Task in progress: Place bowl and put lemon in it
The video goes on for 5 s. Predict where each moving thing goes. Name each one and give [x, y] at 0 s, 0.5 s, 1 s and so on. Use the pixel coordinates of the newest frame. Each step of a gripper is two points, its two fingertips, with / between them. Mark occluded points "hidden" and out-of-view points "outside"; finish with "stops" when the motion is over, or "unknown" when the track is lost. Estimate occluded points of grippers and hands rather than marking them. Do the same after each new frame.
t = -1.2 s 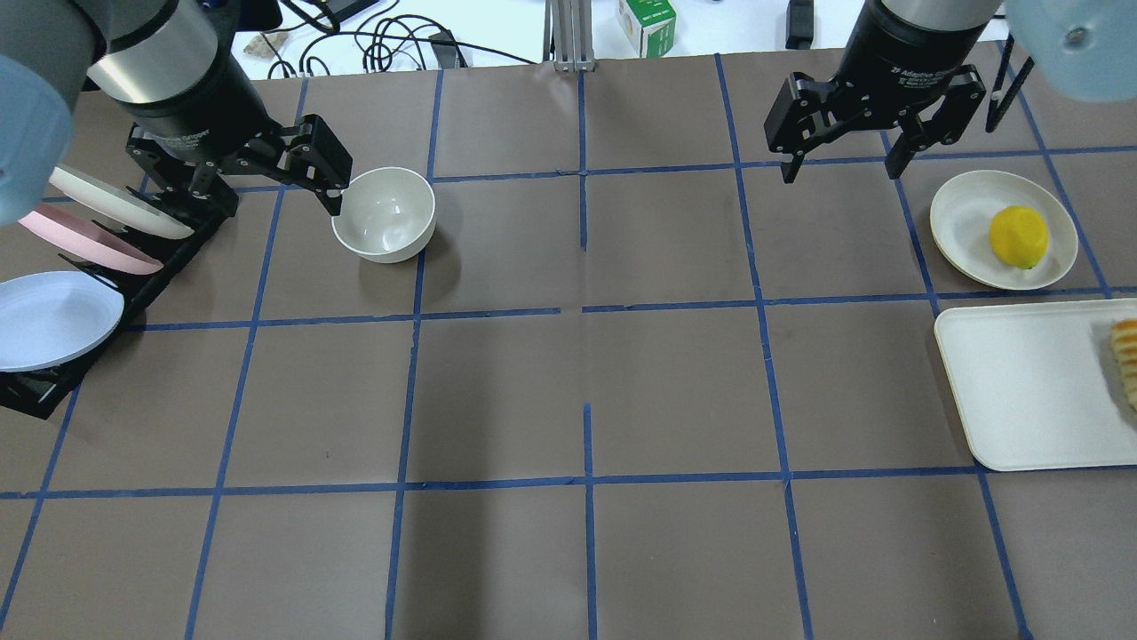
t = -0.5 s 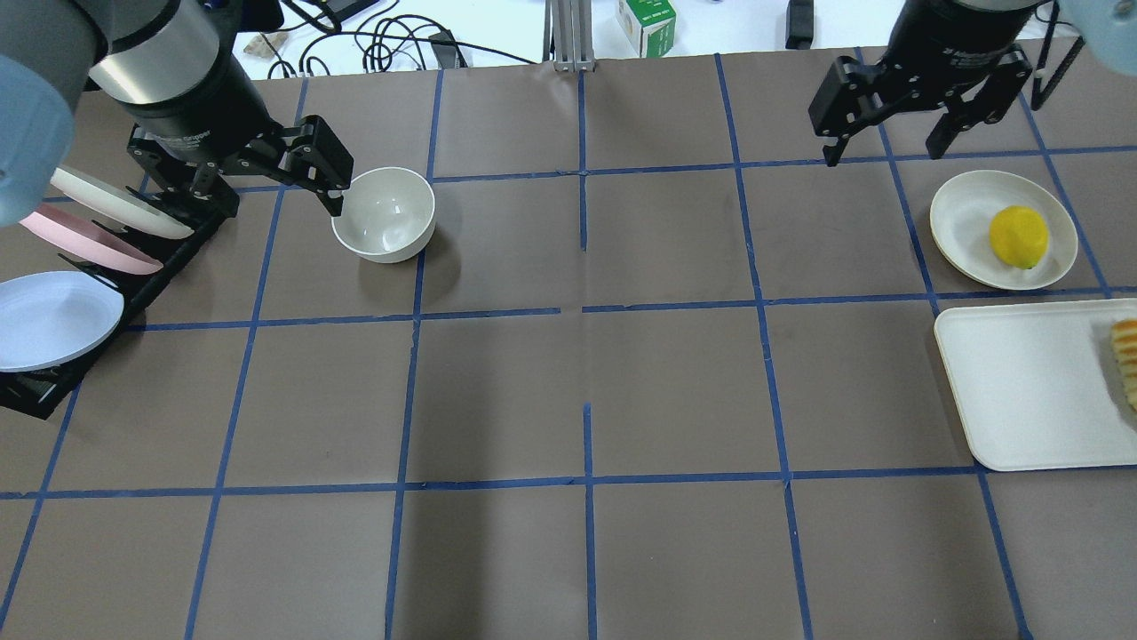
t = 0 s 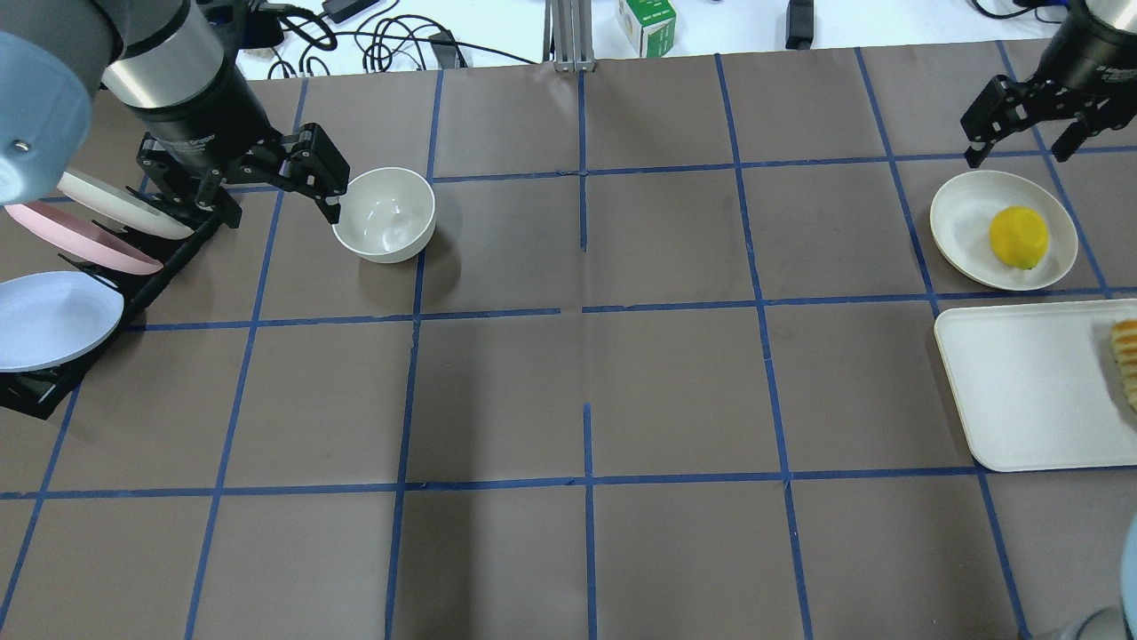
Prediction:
white bowl: [384, 215] [384, 215] [384, 215] [384, 215] [432, 221] [480, 226] [561, 236] [579, 260] [579, 272] stops
yellow lemon: [1018, 236] [1018, 236] [1018, 237] [1025, 238] [1020, 209] [1015, 180] [949, 162] [898, 160] [831, 162] [721, 166] [639, 191]
robot's left gripper: [244, 219]/[334, 213] [267, 200]/[337, 190] [291, 210]/[348, 206] [333, 224]/[370, 219] [352, 225]/[352, 225] [419, 237]/[419, 237] [512, 255]/[512, 255] [533, 280]/[533, 280] [504, 274]/[528, 268] [412, 234]/[488, 223] [311, 207]/[402, 213]
robot's right gripper: [973, 161]/[1054, 155] [1004, 206]/[1069, 196] [993, 240]/[1048, 229] [1000, 244]/[1037, 237] [1014, 213]/[1054, 205] [995, 186]/[1039, 178] [916, 169]/[962, 162] [865, 164]/[912, 162] [803, 166]/[849, 166] [708, 149]/[754, 151] [588, 205]/[632, 207]

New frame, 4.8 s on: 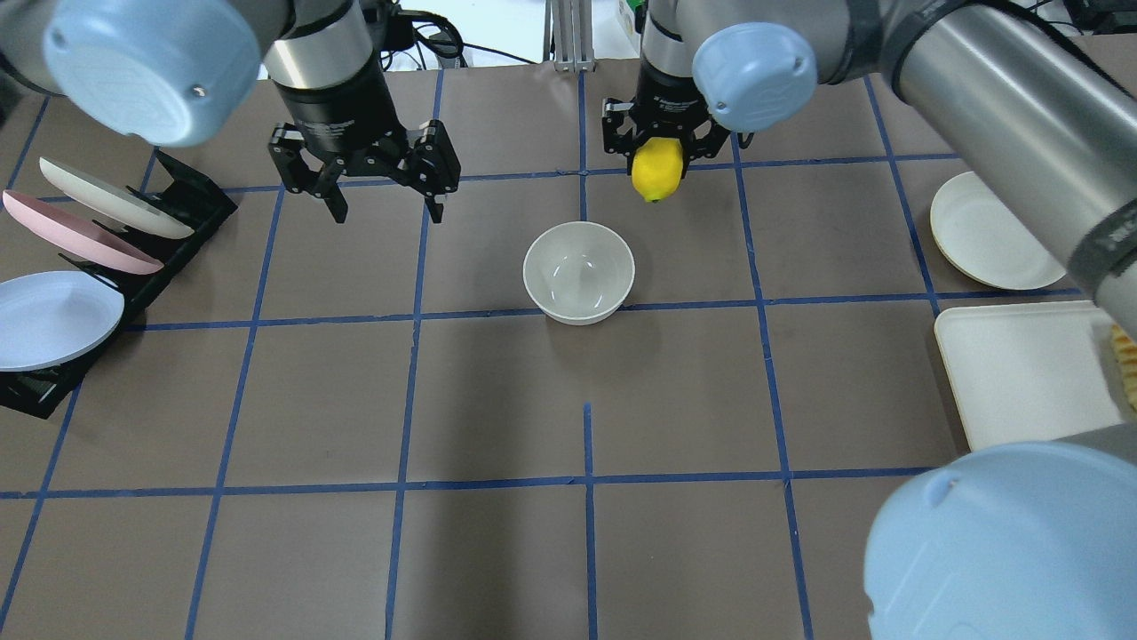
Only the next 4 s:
yellow lemon: [657, 169] [614, 222] [574, 271] stops
robot's left gripper: [347, 217]/[434, 216] [281, 212]/[372, 218] [250, 197]/[343, 199] [248, 195]/[341, 196] [248, 194]/[342, 195] [248, 195]/[341, 196] [244, 191]/[338, 192] [242, 183]/[336, 184] [241, 180]/[335, 180]
robot's right gripper: [632, 173]/[677, 175] [555, 240]/[598, 239] [557, 272]/[598, 271] [559, 283]/[601, 282] [549, 258]/[616, 257] [650, 198]/[735, 198] [780, 172]/[881, 173] stops

